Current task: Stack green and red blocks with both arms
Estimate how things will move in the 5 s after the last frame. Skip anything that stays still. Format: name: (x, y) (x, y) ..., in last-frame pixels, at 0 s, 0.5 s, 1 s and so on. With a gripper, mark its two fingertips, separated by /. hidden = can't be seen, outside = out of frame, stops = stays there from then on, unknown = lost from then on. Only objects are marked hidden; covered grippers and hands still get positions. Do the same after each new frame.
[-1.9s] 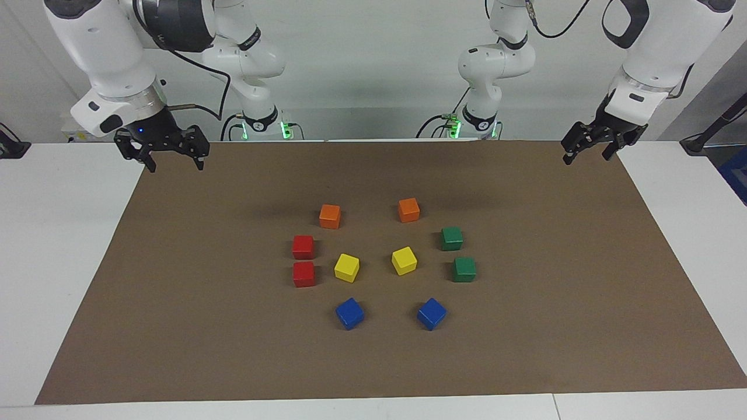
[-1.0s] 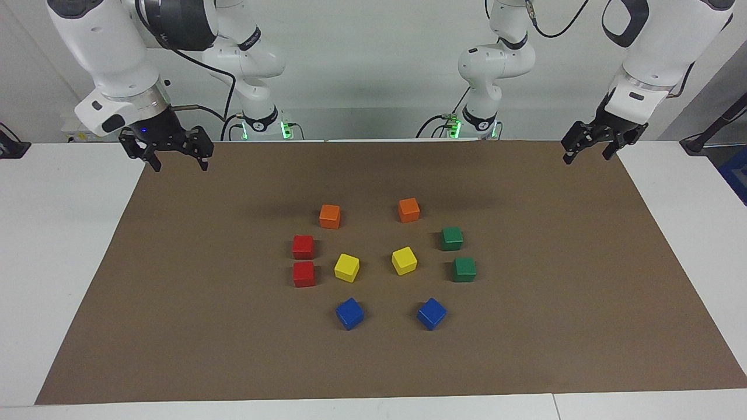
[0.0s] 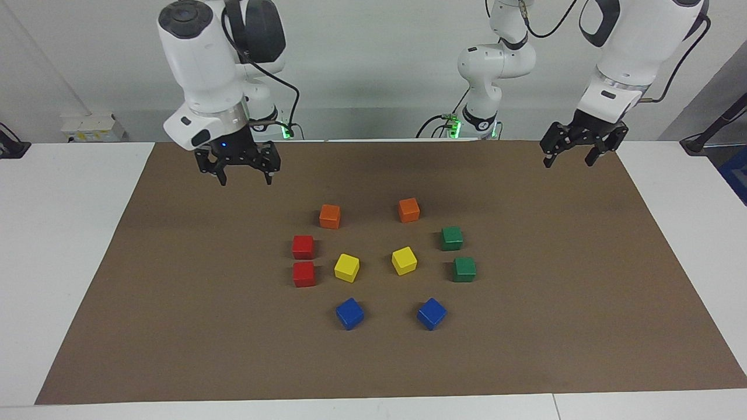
red block: (303, 246) (303, 246) (303, 246) (303, 246) (303, 246) (303, 246) (303, 246) (303, 246) (302, 246) (274, 236) (230, 240)
green block: (452, 238) (452, 238) (452, 238) (452, 238) (452, 238) (452, 238) (452, 238) (451, 239) (495, 229) (572, 212) (593, 209)
robot's left gripper: (552, 164)/(590, 161) (498, 189)/(535, 191) (461, 213)/(495, 215) (444, 226)/(476, 228) (435, 228)/(466, 229) (430, 234)/(460, 234) (431, 240)/(459, 241) (441, 243)/(458, 244) (480, 237)/(499, 236) (562, 213)/(581, 213) (586, 210)/(604, 210)
robot's right gripper: (221, 180)/(263, 179) (262, 223)/(298, 223) (270, 235)/(304, 236) (277, 235)/(309, 236) (282, 232)/(313, 233) (282, 237)/(313, 238) (284, 241)/(314, 242) (286, 245)/(315, 246) (289, 247)/(314, 248) (279, 235)/(299, 235) (191, 238)/(214, 236)

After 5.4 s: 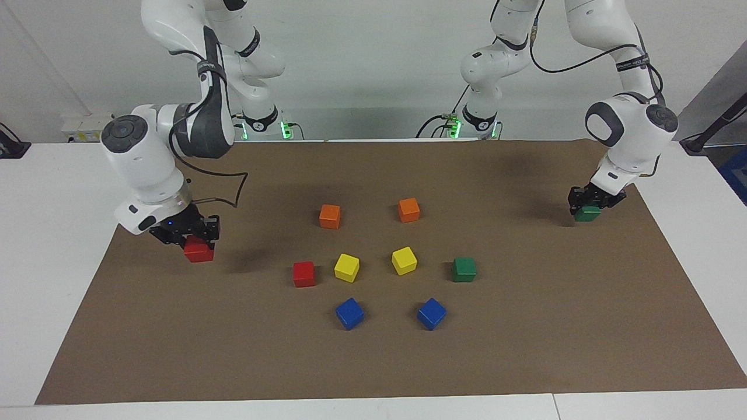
red block: (198, 249) (203, 259) (198, 261) (201, 262) stops
green block: (465, 270) (465, 270) (465, 270) (465, 270) (465, 270) (465, 270) (465, 270) (465, 270) (465, 270) (465, 270) (480, 265)
robot's left gripper: (573, 213)/(590, 214) (569, 219)/(585, 219) (568, 221)/(585, 221) (566, 220)/(592, 221) (592, 209)/(626, 213) (529, 222)/(566, 225) (473, 248)/(508, 253) (452, 264)/(486, 270) (449, 269)/(481, 273) (449, 272)/(476, 275) (458, 272)/(476, 274)
robot's right gripper: (190, 251)/(212, 249) (193, 259)/(214, 257) (188, 262)/(209, 260) (193, 262)/(213, 260) (195, 261)/(215, 259) (194, 263)/(216, 261) (185, 257)/(220, 254) (214, 237)/(251, 239) (262, 259)/(299, 257) (274, 268)/(310, 266) (285, 274)/(319, 271)

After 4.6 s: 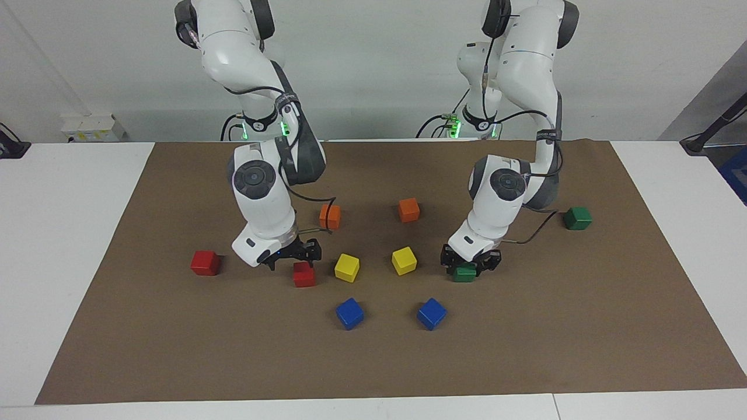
red block: (303, 274) (303, 274) (303, 274) (300, 273) (268, 255) (221, 237) (194, 239) (183, 245) (181, 248) (184, 250) (188, 253)
green block: (465, 270) (484, 264) (545, 232) (603, 201) (606, 201) (597, 207) (594, 210) stops
robot's left gripper: (450, 272)/(474, 275) (464, 271)/(483, 272) (541, 227)/(562, 226) (592, 197)/(612, 199) (590, 205)/(609, 205) (583, 210)/(602, 211) (580, 214)/(598, 214) (581, 215)/(598, 214) (581, 215)/(598, 215) (580, 215)/(598, 215) (566, 217)/(595, 217)
robot's right gripper: (276, 270)/(311, 267) (285, 275)/(319, 272) (286, 279)/(320, 276) (289, 280)/(314, 278) (273, 263)/(294, 262) (207, 237)/(230, 235) (186, 245)/(208, 242) (176, 249)/(198, 247) (176, 252)/(197, 250) (179, 254)/(200, 253) (183, 256)/(204, 255)

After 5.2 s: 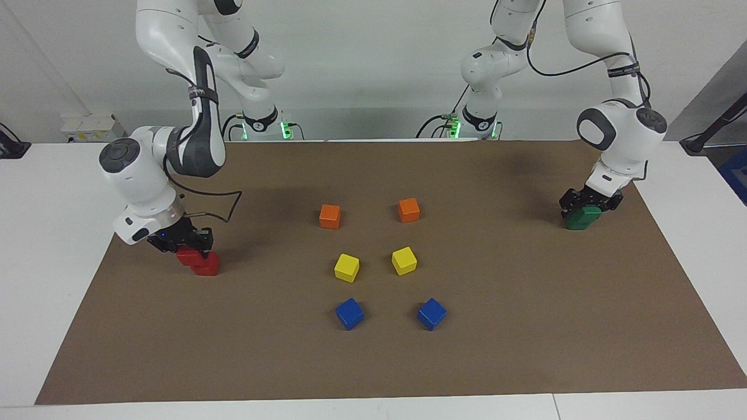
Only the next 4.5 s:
robot's left gripper: (566, 216)/(595, 217) (578, 211)/(609, 213) (609, 194)/(644, 197) (604, 181)/(640, 182) (590, 180)/(623, 176) (574, 181)/(608, 177) (571, 179)/(606, 176) (574, 161)/(612, 157) stops
robot's right gripper: (185, 257)/(205, 256) (187, 257)/(207, 257) (189, 257)/(209, 257) (190, 258)/(210, 258) (186, 257)/(214, 257) (183, 253)/(216, 254) (173, 207)/(211, 207) (172, 159)/(213, 155) (171, 170)/(213, 166) (171, 169)/(213, 165)

